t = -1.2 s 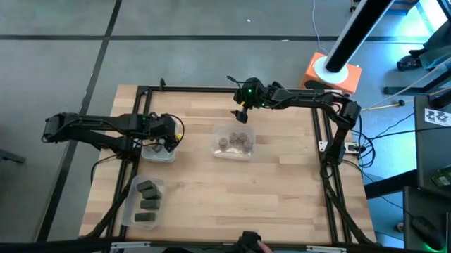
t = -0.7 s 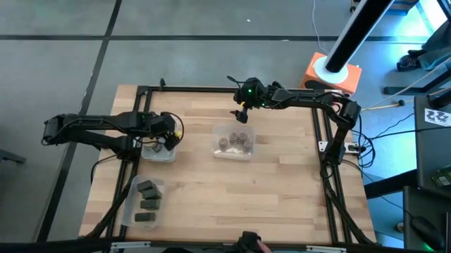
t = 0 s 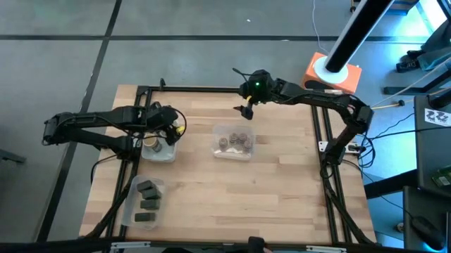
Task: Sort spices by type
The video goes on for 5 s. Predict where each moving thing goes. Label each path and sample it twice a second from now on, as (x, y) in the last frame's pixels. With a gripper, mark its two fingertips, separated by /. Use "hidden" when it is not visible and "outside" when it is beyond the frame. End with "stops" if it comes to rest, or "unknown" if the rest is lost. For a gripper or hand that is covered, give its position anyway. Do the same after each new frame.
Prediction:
robot's left gripper: (173, 117)/(179, 127) (181, 127)/(182, 128) (185, 131)/(185, 131) (181, 137)/(181, 137) (180, 142)/(180, 142) (173, 141)/(173, 142) (174, 140)/(173, 141) (178, 143)/(178, 144) stops
robot's right gripper: (233, 108)/(237, 94) (247, 110)/(248, 105) (264, 117)/(265, 116) (275, 124)/(275, 124) (274, 138)/(274, 137) (278, 140)/(278, 139) stops

